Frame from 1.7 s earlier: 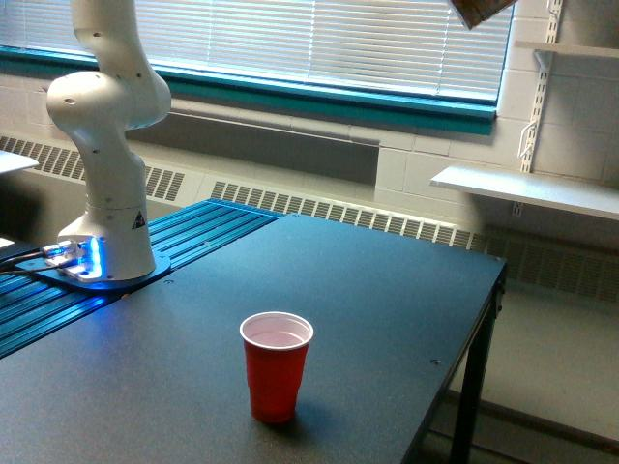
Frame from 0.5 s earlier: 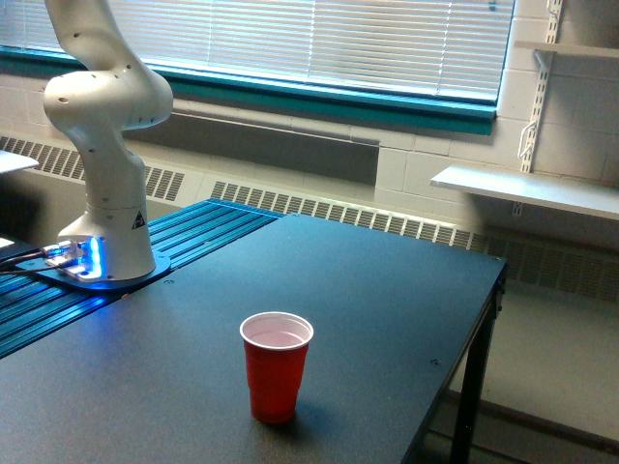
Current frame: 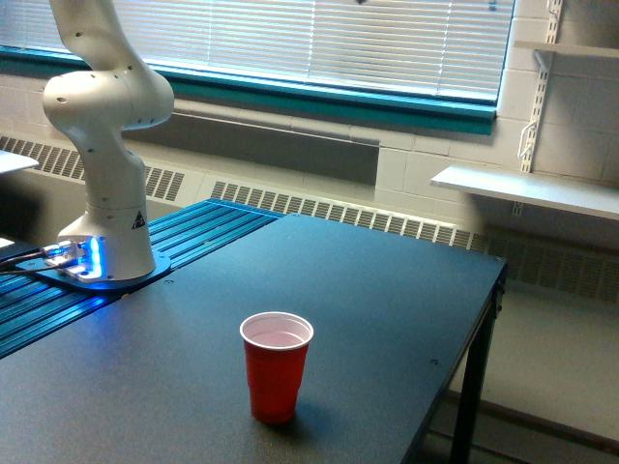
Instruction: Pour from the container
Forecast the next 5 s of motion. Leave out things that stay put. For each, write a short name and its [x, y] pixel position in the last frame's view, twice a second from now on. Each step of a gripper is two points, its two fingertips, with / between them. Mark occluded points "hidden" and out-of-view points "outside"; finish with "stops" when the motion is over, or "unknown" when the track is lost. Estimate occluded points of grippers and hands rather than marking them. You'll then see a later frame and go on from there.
clear plastic cup: hidden hidden [327, 34] [301, 74] [275, 114] [254, 151] [242, 184] [239, 207] [239, 227] [241, 242] [245, 252]
brown almonds: hidden hidden [307, 55] [281, 95] [255, 135] [235, 170] [224, 198] [221, 217] [221, 234] [223, 247] [230, 258]
gripper: outside outside [319, 43]/[324, 45] [279, 96]/[283, 98] [255, 128]/[259, 130] [246, 166]/[250, 168] [233, 193]/[238, 194] [225, 215]/[230, 217] [230, 229]/[234, 231] [231, 243]/[235, 244] [234, 252]/[237, 254]

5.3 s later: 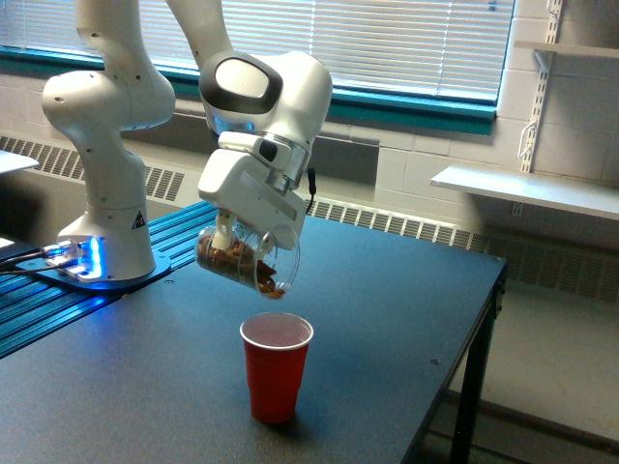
clear plastic cup: [249, 257] [246, 266] [249, 268] [252, 270] [252, 274] [251, 274] [253, 275] [255, 275] [258, 276] stops
brown almonds: [236, 263] [238, 273] [242, 276] [245, 281] [247, 287] [249, 290] [252, 295] [258, 301] [264, 308] [274, 319] hidden
gripper: [238, 256]/[241, 258] [236, 264]/[239, 266] [237, 267]/[240, 269] [242, 269]/[245, 271] [242, 272]/[245, 274] [242, 272]/[244, 274] [242, 274]/[244, 276] [246, 275]/[249, 277] [249, 277]/[251, 279] stops

